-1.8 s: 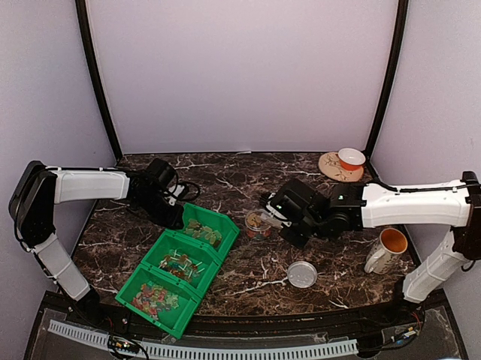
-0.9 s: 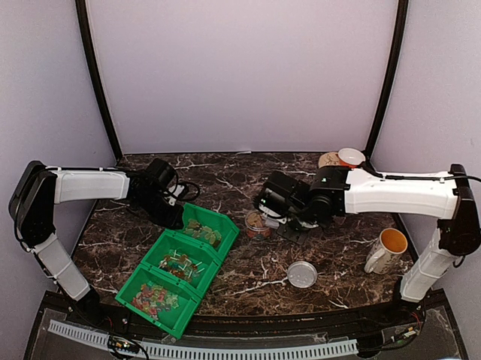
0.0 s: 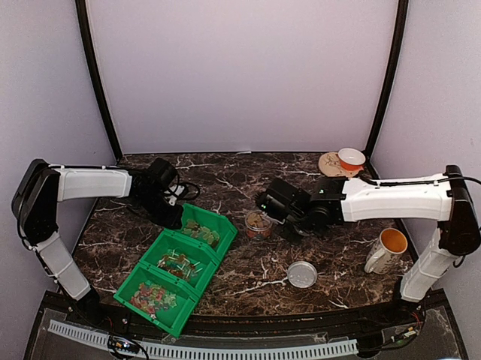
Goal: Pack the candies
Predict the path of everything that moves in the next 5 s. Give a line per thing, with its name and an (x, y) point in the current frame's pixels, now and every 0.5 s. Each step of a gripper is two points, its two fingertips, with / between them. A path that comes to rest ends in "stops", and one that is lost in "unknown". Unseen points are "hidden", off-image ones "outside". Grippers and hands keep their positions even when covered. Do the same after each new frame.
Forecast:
green three-compartment candy bin: (177, 267) (188, 241) (197, 219) (196, 218) (196, 218) (196, 218) (194, 214) (195, 199) (210, 183) (227, 171) (227, 171)
metal scoop: (278, 222) (283, 208) (289, 196) (292, 193) (289, 194) (290, 192) (295, 189) (299, 190) (304, 190) (303, 200) (303, 200)
robot's left gripper: (177, 226)/(180, 227) (185, 203)/(187, 204) (189, 179)/(203, 182) (169, 153)/(194, 155) (140, 210)/(170, 213) (137, 223)/(165, 225) (134, 215)/(160, 219) (137, 190)/(161, 193) (160, 171)/(182, 173) (178, 159)/(201, 163) (169, 153)/(194, 157)
robot's right gripper: (289, 220)/(290, 218) (296, 213)/(298, 211) (301, 203)/(303, 201) (302, 199)/(304, 198) (297, 202)/(298, 200) (298, 200)/(300, 199) (304, 197)/(306, 196) (308, 200)/(310, 199) (313, 199)/(315, 199) (311, 207)/(313, 206) (309, 206)/(310, 206)

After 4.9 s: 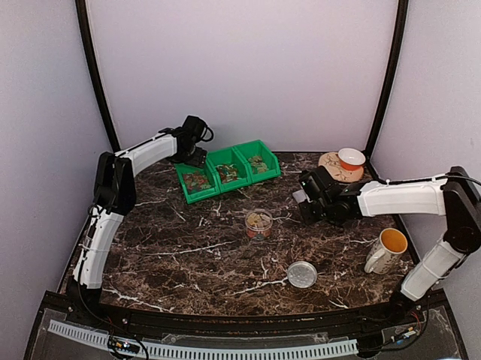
metal scoop: (303, 200) (302, 200) (299, 193) (298, 190) (298, 189) (302, 191) stops
robot's left gripper: (173, 155)/(197, 161) (160, 153)/(189, 154) (154, 169)/(184, 172) (146, 181)/(175, 187) stops
robot's right gripper: (310, 207)/(312, 206) (308, 206)/(310, 206) (304, 195)/(306, 194) (302, 200)/(305, 199) (303, 207)/(307, 206) (303, 205)/(311, 203) (298, 200)/(310, 195) (280, 236)/(291, 225) (281, 270)/(289, 256) (287, 283)/(296, 271) (289, 288)/(297, 277)

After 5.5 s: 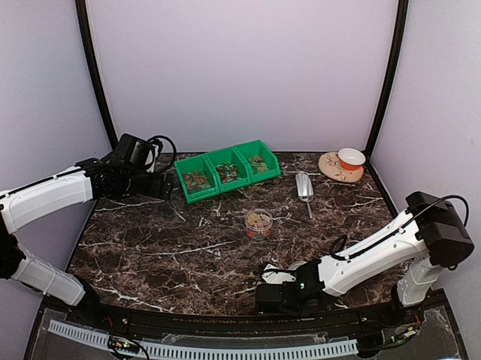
round silver jar lid: (301, 274) (298, 272) hidden (268, 254) (250, 248) (239, 249) (229, 254) (223, 264) (221, 268) (221, 269) (223, 271)
robot's left gripper: (144, 178)/(173, 185) (144, 178)/(173, 185) (146, 179)/(175, 187) (170, 184)/(193, 195) (198, 198)/(209, 221) (206, 208)/(208, 245) (216, 233)/(210, 268) (218, 248)/(212, 273) (218, 257)/(213, 273) (217, 261)/(214, 273) (216, 267)/(214, 273)
robot's right gripper: (289, 286)/(294, 280) (289, 282)/(290, 281) (285, 280)/(285, 280) (264, 264)/(264, 264) (248, 261)/(248, 261) (243, 257)/(243, 257) (235, 265)/(235, 265) (232, 271)/(232, 271) stops

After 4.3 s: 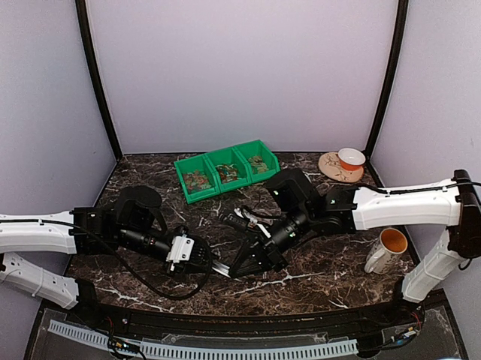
round silver jar lid: (221, 268) (222, 271) (227, 270) (235, 263) (247, 257) (259, 258) (270, 262) (271, 265) stops
robot's left gripper: (218, 259)/(214, 273) (217, 265)/(214, 273) (217, 267)/(215, 273) (224, 261)/(223, 267) (235, 252)/(236, 257) (255, 254)/(257, 256) (264, 256)/(266, 257) (258, 258)/(266, 261) (253, 254)/(266, 259) (229, 232)/(248, 244) (200, 216)/(224, 227)
robot's right gripper: (231, 276)/(231, 276) (231, 275)/(231, 275) (232, 271)/(230, 265) (252, 256)/(253, 242) (266, 236)/(273, 222) (284, 215)/(295, 204) (285, 218)/(296, 206) (284, 219)/(295, 208) (283, 230)/(295, 215) (275, 255)/(292, 231) (268, 278)/(284, 251)

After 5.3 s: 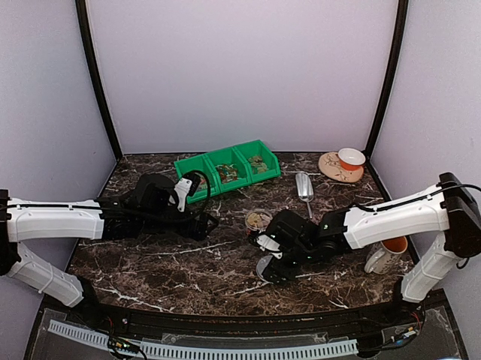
round silver jar lid: (271, 268) (271, 268) (271, 268) (271, 268) (271, 268) (271, 268) (272, 266) (274, 252) (279, 229) (284, 217) (287, 214)
robot's left gripper: (192, 212)/(217, 223) (190, 212)/(216, 222) (190, 212)/(216, 222) (190, 212)/(216, 222) (190, 216)/(215, 225) (190, 216)/(216, 226) (191, 217)/(216, 226) (192, 221)/(217, 231) (208, 228)/(229, 244) (231, 230)/(247, 249) (249, 222)/(264, 241)
robot's right gripper: (265, 278)/(281, 251) (264, 280)/(280, 254) (264, 279)/(280, 254) (261, 278)/(278, 254) (262, 277)/(280, 254) (263, 278)/(279, 256) (263, 277)/(279, 257) (265, 264)/(282, 242) (273, 238)/(291, 217) (277, 229)/(296, 208) (281, 224)/(301, 203)

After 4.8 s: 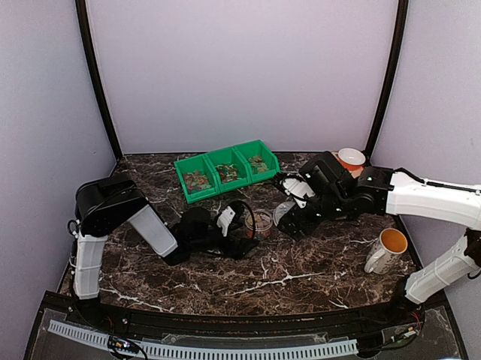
round silver jar lid: (286, 214) (288, 213) (289, 212) (290, 213) (291, 213) (282, 227) (266, 237) (259, 245) (257, 249) stops
clear jar of candies: (259, 224) (265, 226) (267, 233) (265, 242) (264, 251) (257, 258) (255, 261) stops
robot's left gripper: (243, 224)/(258, 243) (255, 221)/(268, 242) (267, 227)/(273, 249) (275, 228)/(279, 251) (270, 239)/(271, 262) (253, 249)/(253, 276) stops
robot's right gripper: (279, 227)/(299, 206) (282, 224)/(302, 204) (285, 225)/(305, 204) (285, 224)/(306, 203) (285, 224)/(306, 203) (279, 239)/(296, 217) (259, 250)/(274, 227) (254, 260)/(267, 236) (251, 264)/(263, 240) (249, 265)/(261, 241) (247, 262)/(259, 238)

